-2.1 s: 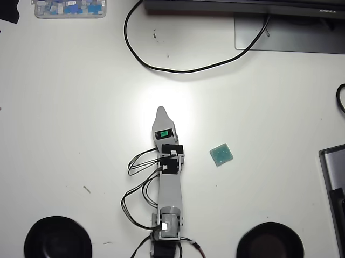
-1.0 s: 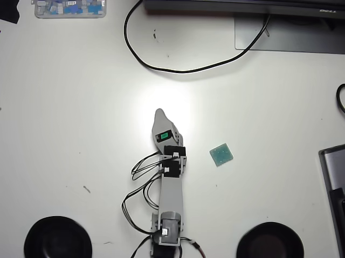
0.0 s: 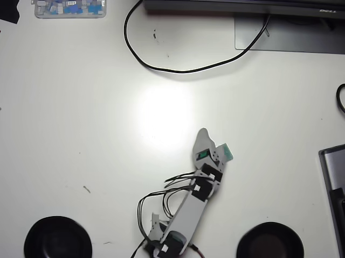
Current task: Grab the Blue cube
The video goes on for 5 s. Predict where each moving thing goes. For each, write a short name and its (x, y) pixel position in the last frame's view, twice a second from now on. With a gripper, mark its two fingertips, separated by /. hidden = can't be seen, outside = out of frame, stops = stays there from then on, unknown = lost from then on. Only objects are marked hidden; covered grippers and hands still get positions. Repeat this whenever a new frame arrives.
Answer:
blue cube: (221, 155) (221, 155) (221, 155) (221, 155) (223, 154) (222, 155) (189, 141) (139, 141) (94, 149) (71, 174) (56, 209)
gripper: (203, 128)/(223, 145) (220, 141)/(234, 162) (218, 141)/(231, 161) (217, 139)/(231, 158) (220, 142)/(231, 158) (219, 144)/(229, 157) (183, 132)/(197, 141) (128, 136)/(147, 137) (84, 149)/(101, 141) (60, 177)/(75, 164) (47, 214)/(57, 198)

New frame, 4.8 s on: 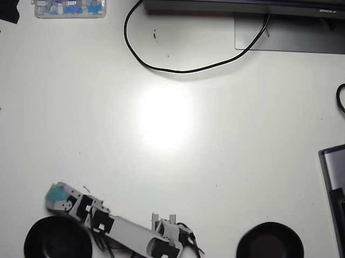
blue cube: (57, 194) (54, 232) (53, 246) (51, 255) stops
gripper: (47, 198)/(60, 183) (46, 239)/(52, 220) (51, 251)/(54, 235) (50, 247)/(55, 228) (47, 213)/(63, 187) (69, 164)/(95, 147) (108, 132)/(136, 128) (133, 134)/(153, 136) (158, 137)/(171, 145) (168, 143)/(169, 145) (181, 146)/(181, 148)

